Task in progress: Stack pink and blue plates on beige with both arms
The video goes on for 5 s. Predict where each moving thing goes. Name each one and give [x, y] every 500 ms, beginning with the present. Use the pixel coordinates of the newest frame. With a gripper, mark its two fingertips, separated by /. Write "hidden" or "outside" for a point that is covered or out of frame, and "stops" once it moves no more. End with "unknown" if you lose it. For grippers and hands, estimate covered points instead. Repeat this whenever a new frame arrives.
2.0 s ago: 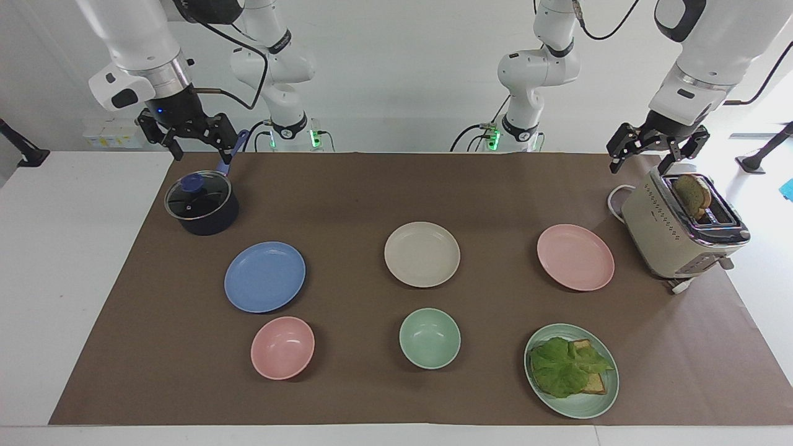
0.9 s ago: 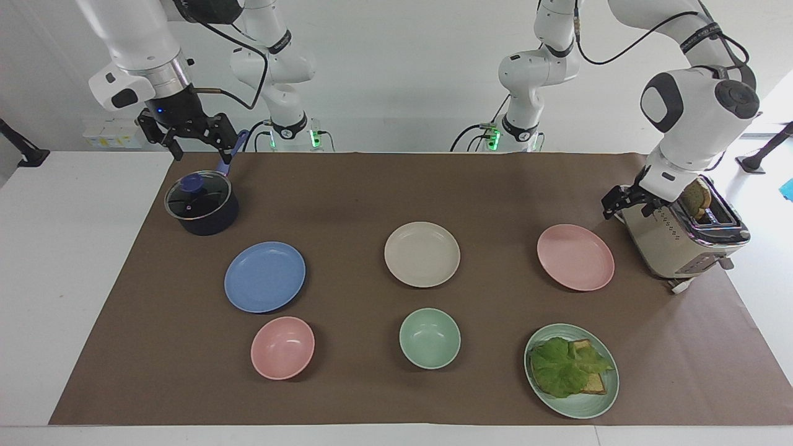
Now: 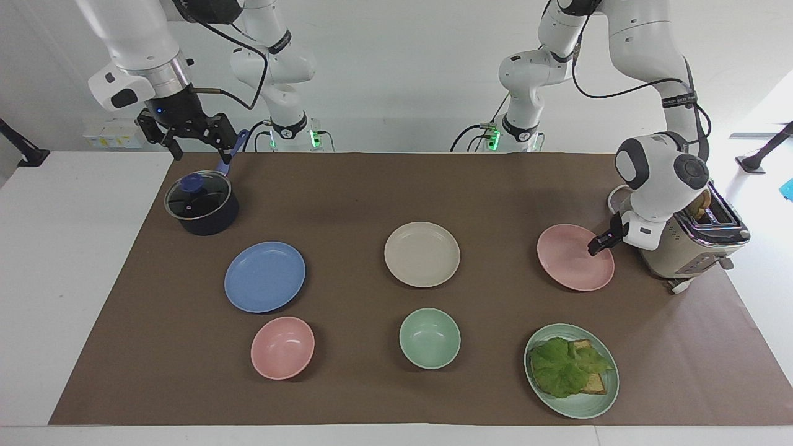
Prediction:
pink plate: [575, 256] [572, 257] [564, 235] [504, 228] [445, 241] [430, 249] [424, 252] stops
left gripper: [177, 159]/[228, 162] [177, 159]/[228, 162] [177, 159]/[228, 162] [177, 159]/[228, 162] [177, 159]/[228, 162] [175, 159]/[226, 162] [175, 196]/[224, 196] [176, 212]/[224, 210] [189, 242]/[232, 241] [213, 267]/[239, 267] [226, 274]/[241, 274]
right gripper: [591, 254]/[595, 250] [595, 244]/[598, 243] [594, 218]/[598, 220] [537, 215]/[540, 218] [477, 227]/[481, 231] [462, 234]/[465, 239] [507, 234]/[533, 231] [535, 230]/[569, 225] [584, 198]/[626, 196] [614, 172]/[661, 172] [616, 166]/[664, 166]

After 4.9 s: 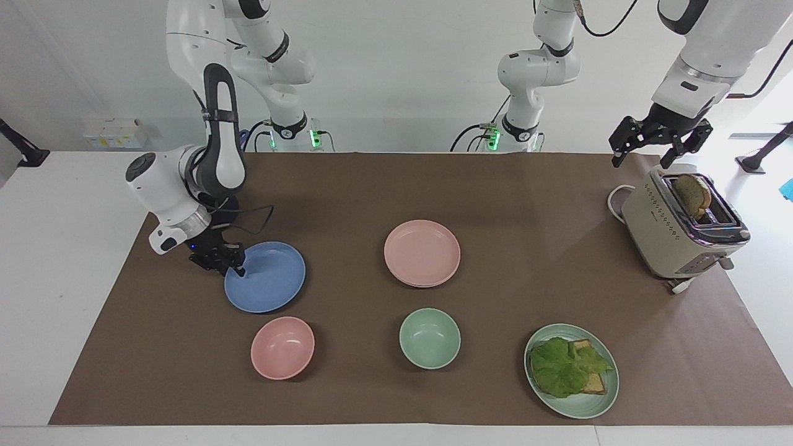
blue plate: [264, 276] [268, 275] [275, 258] [308, 223] [379, 234] [407, 240] [417, 243] [420, 246] stops
left gripper: [226, 274]/[242, 274] [229, 274]/[239, 273] [236, 261]/[241, 259] [268, 231]/[273, 227] [339, 239]/[344, 235] [368, 244]/[373, 240] [379, 247]/[384, 242] [382, 249]/[387, 245] [382, 251]/[388, 246] [382, 251]/[389, 247] [300, 243]/[339, 241]

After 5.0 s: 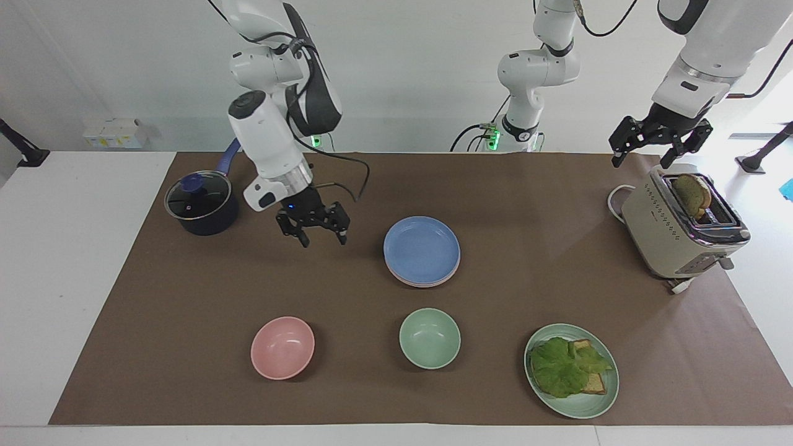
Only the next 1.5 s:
left gripper: [305, 245]/[343, 243] [218, 205]/[262, 208] [183, 179]/[229, 185] [165, 165]/[212, 171]

